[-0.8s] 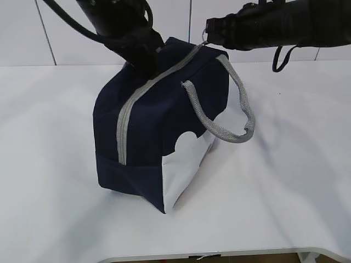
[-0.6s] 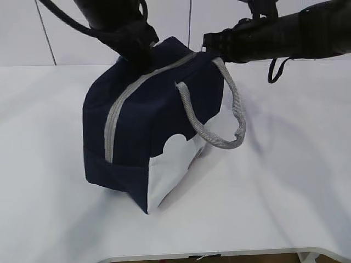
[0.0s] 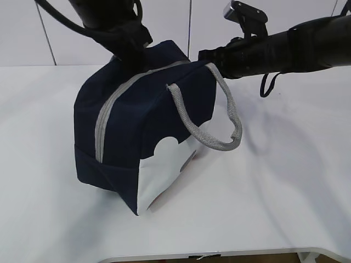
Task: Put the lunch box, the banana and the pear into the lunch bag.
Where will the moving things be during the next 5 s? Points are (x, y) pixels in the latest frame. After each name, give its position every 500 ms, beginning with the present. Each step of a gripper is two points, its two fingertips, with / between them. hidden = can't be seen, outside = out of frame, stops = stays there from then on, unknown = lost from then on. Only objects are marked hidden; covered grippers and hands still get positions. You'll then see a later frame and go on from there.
robot's left gripper: (140, 67)/(141, 68) (141, 69)/(142, 70) (143, 75)/(144, 75) (135, 71)/(146, 79) (121, 55)/(136, 64) (99, 23)/(119, 30) outside outside/(33, 2) outside outside outside
robot's right gripper: (206, 70)/(206, 70) (203, 72)/(204, 72) (198, 71)/(210, 72) (201, 29)/(218, 28) (215, 30)/(230, 17) (271, 59)/(287, 46) (313, 39)/(340, 34) outside outside outside outside

